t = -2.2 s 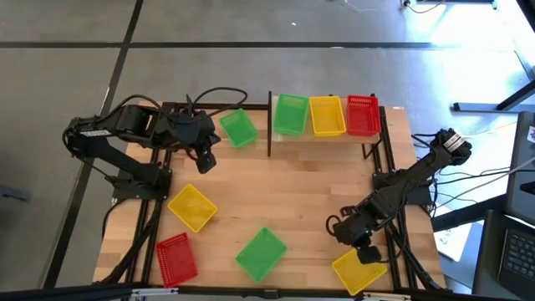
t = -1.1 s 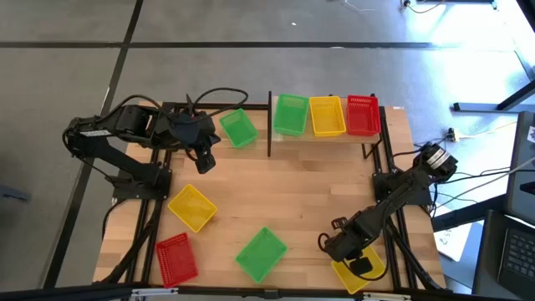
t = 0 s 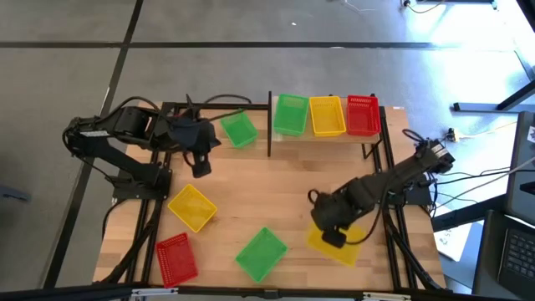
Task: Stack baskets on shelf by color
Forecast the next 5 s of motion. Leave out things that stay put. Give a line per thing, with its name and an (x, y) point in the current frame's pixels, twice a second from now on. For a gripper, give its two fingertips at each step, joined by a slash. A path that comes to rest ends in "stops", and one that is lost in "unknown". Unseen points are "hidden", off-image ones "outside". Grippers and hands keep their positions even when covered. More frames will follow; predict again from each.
yellow plastic basket: (336, 241) (312, 183) (327, 127) (328, 115) (329, 107) (326, 109) (326, 111) (327, 113) stops
robot's left gripper: (221, 143)/(221, 143) (222, 148)/(222, 148) (224, 147)/(225, 147) (230, 140)/(230, 140) (231, 140)/(231, 140) (232, 139)/(232, 139) (232, 139)/(232, 139) (232, 136)/(232, 136) (231, 134)/(231, 134) (219, 131)/(219, 131) (215, 133)/(215, 133)
robot's right gripper: (338, 223)/(338, 223) (321, 175)/(321, 175) (338, 121)/(338, 121) (346, 104)/(346, 104) (340, 105)/(340, 105) (336, 105)/(338, 104) (338, 102)/(342, 102) (329, 86)/(332, 86) (325, 89)/(325, 89) (320, 96)/(320, 96) (312, 152)/(312, 152)

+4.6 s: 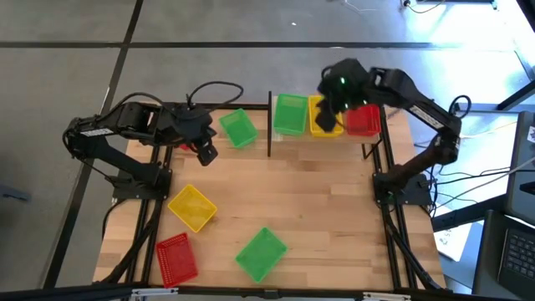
red plastic basket: (188, 130) (188, 130) (188, 130) (188, 130) (188, 130) (188, 131) (188, 132) (193, 138) (212, 156) (236, 177) (253, 193)
robot's left gripper: (217, 132)/(217, 133) (215, 133)/(215, 134) (206, 126)/(210, 128) (199, 130)/(202, 132) (198, 141)/(201, 144) (199, 140)/(202, 143) (199, 143)/(201, 146) (202, 148)/(202, 148) (226, 169)/(226, 169) (244, 194)/(244, 194) (254, 214)/(254, 214)
robot's right gripper: (317, 106)/(317, 106) (310, 157)/(310, 157) (310, 158)/(310, 158) (310, 157)/(310, 157) (310, 157)/(310, 157) (310, 157)/(310, 157) (310, 157)/(310, 157) (310, 157)/(310, 157) (320, 145)/(320, 145) (324, 132)/(325, 132) (325, 130)/(325, 130)

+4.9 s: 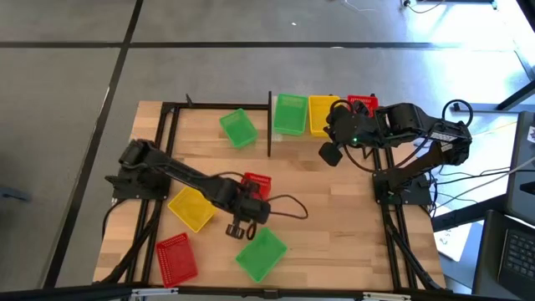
robot's left gripper: (253, 213)/(253, 213) (256, 216)/(256, 217) (255, 214)/(255, 218) (252, 196)/(253, 199) (234, 180)/(235, 184) (231, 188)/(232, 192) (230, 187)/(230, 191) stops
robot's right gripper: (325, 130)/(325, 130) (325, 130)/(325, 130) (324, 131)/(324, 131) (320, 164)/(320, 164) (293, 200)/(292, 199) (277, 210)/(273, 206) (269, 206)/(265, 202) (273, 206)/(268, 203) (272, 205)/(267, 202) (270, 204)/(267, 203) (274, 204)/(274, 204)

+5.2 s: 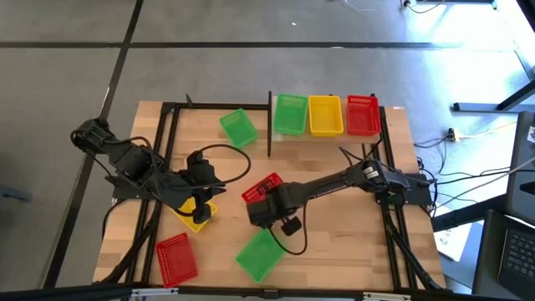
red plastic basket: (267, 193) (278, 186) (289, 178) (318, 121) (366, 99) (375, 105) (374, 108) (372, 110) (368, 112) stops
robot's left gripper: (226, 186)/(227, 190) (220, 187)/(221, 190) (217, 185)/(217, 189) (224, 173)/(225, 177) (235, 149)/(236, 153) (248, 128)/(248, 132) stops
robot's right gripper: (275, 208)/(275, 208) (282, 209)/(282, 209) (287, 197)/(287, 197) (312, 139)/(312, 139) (355, 105)/(355, 105) (368, 104)/(368, 104) (367, 106)/(367, 106) (363, 109)/(363, 109) (362, 107)/(366, 107) (352, 101)/(353, 101) (355, 103)/(355, 103)

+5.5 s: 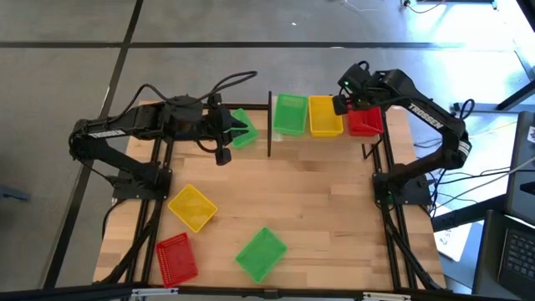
robot's left gripper: (248, 125)/(249, 129) (247, 126)/(248, 129) (247, 126)/(248, 129) (235, 127)/(237, 131) (227, 128)/(228, 131) (224, 138)/(226, 141) (225, 149)/(226, 152) stops
robot's right gripper: (356, 102)/(356, 102) (356, 101)/(356, 101) (357, 99)/(357, 99) (350, 107)/(350, 107) (320, 147)/(320, 147) (304, 206)/(304, 206) (296, 234)/(296, 233) (288, 233)/(288, 233) (280, 231)/(282, 228) (275, 237)/(277, 234) (272, 239)/(275, 236)

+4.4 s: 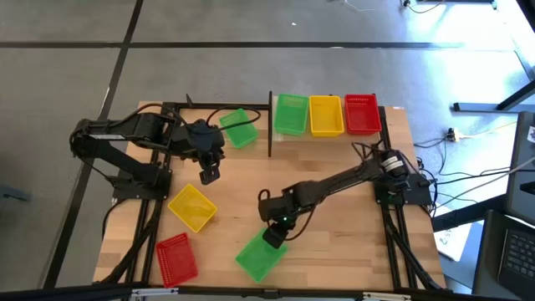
green plastic basket: (262, 254) (262, 254) (268, 253) (276, 222) (282, 176) (291, 133) (298, 103) (298, 108) (293, 113) stops
robot's left gripper: (225, 153)/(225, 156) (224, 153)/(225, 157) (224, 153)/(225, 157) (224, 156)/(225, 160) (224, 157)/(225, 161) (226, 152)/(227, 155) (228, 142)/(229, 145) (227, 137)/(229, 140) (227, 137)/(229, 140) (220, 138)/(222, 140) (208, 160)/(210, 162)
robot's right gripper: (276, 236)/(279, 233) (272, 239)/(274, 236) (275, 237)/(276, 237) (283, 201)/(283, 201) (283, 162)/(283, 162) (300, 105)/(300, 105) (304, 83)/(304, 83) (300, 89)/(300, 89) (299, 91)/(300, 88) (294, 98)/(295, 97) (290, 125)/(290, 125)

